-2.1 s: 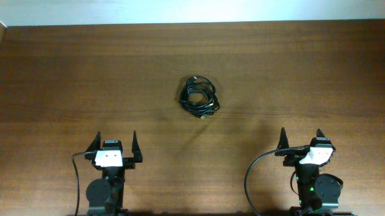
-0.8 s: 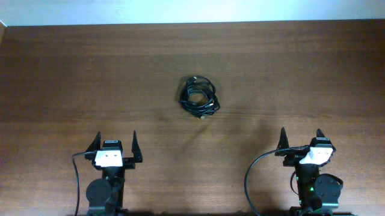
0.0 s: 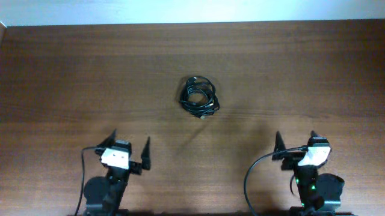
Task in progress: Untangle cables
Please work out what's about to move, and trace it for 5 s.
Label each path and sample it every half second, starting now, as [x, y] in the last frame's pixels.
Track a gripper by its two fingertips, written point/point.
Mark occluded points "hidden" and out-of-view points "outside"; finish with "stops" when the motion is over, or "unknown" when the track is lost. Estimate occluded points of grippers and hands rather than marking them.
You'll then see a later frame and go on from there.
long black cable: [199, 97] [199, 97] [199, 97] [199, 97] [199, 97] [199, 97] [199, 95] [200, 87] stops
thin black cable: [200, 99] [200, 99] [200, 99] [200, 99] [200, 99] [200, 99] [200, 97] [199, 90] stops
black cable: [199, 98] [199, 98] [199, 98] [199, 98] [199, 98] [199, 98] [199, 96] [199, 89] stops
robot's left gripper: [115, 131]/[146, 136] [135, 92]/[166, 104] [178, 65]/[207, 74] [175, 85]/[202, 89] [173, 84]/[199, 85] [174, 90]/[200, 92] [177, 90]/[192, 92] [196, 57]/[200, 58] [190, 58]/[204, 62] [175, 78]/[185, 77] [170, 84]/[179, 81]
robot's right gripper: [278, 133]/[310, 133] [280, 140]/[312, 132] [304, 79]/[344, 82] [307, 95]/[347, 100] [306, 104]/[347, 109] [308, 112]/[349, 118] [308, 114]/[349, 121] [307, 114]/[348, 121] [304, 111]/[343, 118] stops

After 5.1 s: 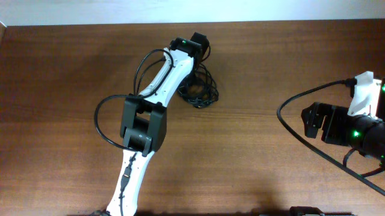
long black cable: [198, 89] [194, 84] [174, 122] [183, 110] [180, 104] [177, 105] [170, 105] [176, 96] [198, 78] [174, 104] [168, 130]
thin black cable: [199, 92] [195, 90] [178, 131] [189, 116] [186, 114] [183, 114] [175, 114] [194, 110] [273, 97] [283, 127] [296, 154]
black cable: [198, 91] [194, 89] [169, 143] [182, 125] [180, 119] [176, 123] [166, 127] [194, 120] [289, 91] [331, 104] [315, 112]
robot's left gripper: [169, 86]/[179, 83] [178, 62]/[178, 62] [152, 38]/[152, 38] [150, 37]/[150, 37] [150, 37]/[150, 37] [150, 33]/[150, 33] [152, 28]/[152, 28] [147, 31]/[147, 31] [53, 57]/[53, 57] outside outside
robot's right gripper: [303, 113]/[343, 120] [303, 113]/[343, 119] [257, 112]/[286, 105] [176, 113]/[203, 94] [184, 105]/[184, 105] [176, 111]/[190, 100] [175, 110]/[188, 100] [184, 106]/[184, 105] [363, 86]/[363, 86] outside [375, 60]/[375, 60]

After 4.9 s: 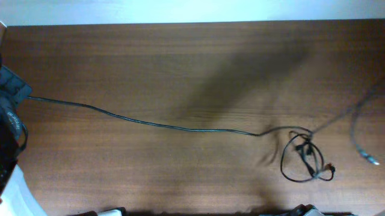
long black cable: [174, 128] [148, 131] [139, 130] [140, 127] [141, 125] [141, 123] [140, 120] [147, 121] [147, 124] [114, 138] [114, 138]
thin black cable: [307, 161] [258, 147] [240, 145] [238, 142] [237, 140] [234, 139] [231, 138] [251, 128] [280, 136] [233, 151] [233, 151]
black cable: [343, 123] [237, 119] [204, 127] [205, 123] [206, 118] [206, 116] [207, 115] [214, 119] [223, 126] [189, 138] [189, 138]
robot's left gripper: outside outside [6, 79]/[6, 79] [9, 78]/[9, 78] [10, 79]/[10, 79] [11, 79]/[11, 79] [13, 80]/[13, 80] [42, 66]/[42, 66] outside outside outside
robot's right gripper: outside [199, 95]/[200, 94] [231, 52]/[237, 53] [242, 102]/[274, 109] [245, 124]/[257, 141] [247, 130]/[256, 144] [251, 139]/[251, 139] [260, 79]/[260, 79] outside [321, 40]/[321, 40] [231, 119]/[241, 105]

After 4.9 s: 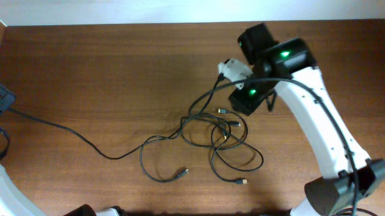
long black cable: [114, 138] [114, 138] [114, 138] [114, 138] [117, 134] [141, 113] [140, 111] [106, 111] [102, 109] stops
thin black cable: [233, 151] [233, 151] [233, 151] [233, 151] [231, 138] [281, 105] [331, 110] [289, 108] [271, 108] [232, 114] [238, 114]
black cable: [189, 138] [189, 138] [189, 138] [189, 138] [189, 134] [241, 104] [312, 91] [302, 81] [239, 90] [214, 96] [232, 73]
robot's left gripper: outside outside outside outside outside [1, 84]/[1, 84] outside outside outside outside outside
robot's right gripper: [235, 109]/[246, 96] [226, 154]/[233, 143] [225, 152]/[233, 140] [233, 137]/[243, 127] [236, 141]/[237, 141] [285, 45]/[286, 45] outside outside [225, 18]/[225, 18] [238, 83]/[238, 83] [247, 19]/[247, 19]

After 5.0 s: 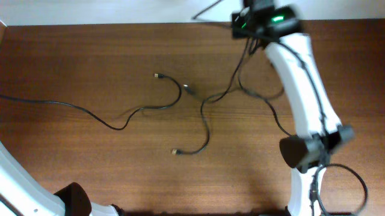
long black cable: [102, 108] [102, 109] [102, 110] [102, 110] [102, 112] [105, 112] [117, 111] stops
thin black cable: [238, 114] [258, 93] [250, 99] stops
black cable: [232, 73] [230, 73] [183, 80] [363, 38] [357, 33] [364, 67] [329, 53] [321, 63] [317, 77] [314, 90] [320, 95]
robot's left gripper: outside outside outside outside outside outside [16, 67]/[16, 67] [13, 68]/[13, 68] [9, 69]/[9, 69] [10, 72]/[10, 72] [12, 74]/[12, 74]
robot's right gripper: [247, 19]/[247, 19] outside outside outside outside outside [341, 30]/[342, 30] [335, 12]/[356, 33] [309, 56]/[317, 79] [285, 41]/[306, 59] [274, 55]/[295, 69]

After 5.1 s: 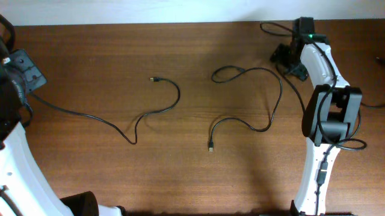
black cable: [322, 96] [322, 96] [323, 98] [321, 90] [318, 89] [316, 96] [316, 96] [322, 90] [341, 73] stops
robot's left gripper: [12, 75]/[12, 75] [12, 76]/[12, 76] [11, 76]/[11, 76] [11, 71]/[11, 71] [15, 75]/[15, 75] [16, 75]/[16, 75] [19, 74]/[19, 74] [19, 74]/[19, 74] [19, 74]/[19, 74] [24, 73]/[24, 73] [24, 73]/[24, 73]
robot's right gripper: [276, 61]/[297, 74] [275, 78]/[298, 86] [282, 83]/[282, 83] [331, 29]/[331, 29] [351, 66]/[351, 66] [358, 68]/[356, 87] [338, 91]/[336, 105] [322, 108]/[322, 108] [365, 42]/[365, 42] outside outside

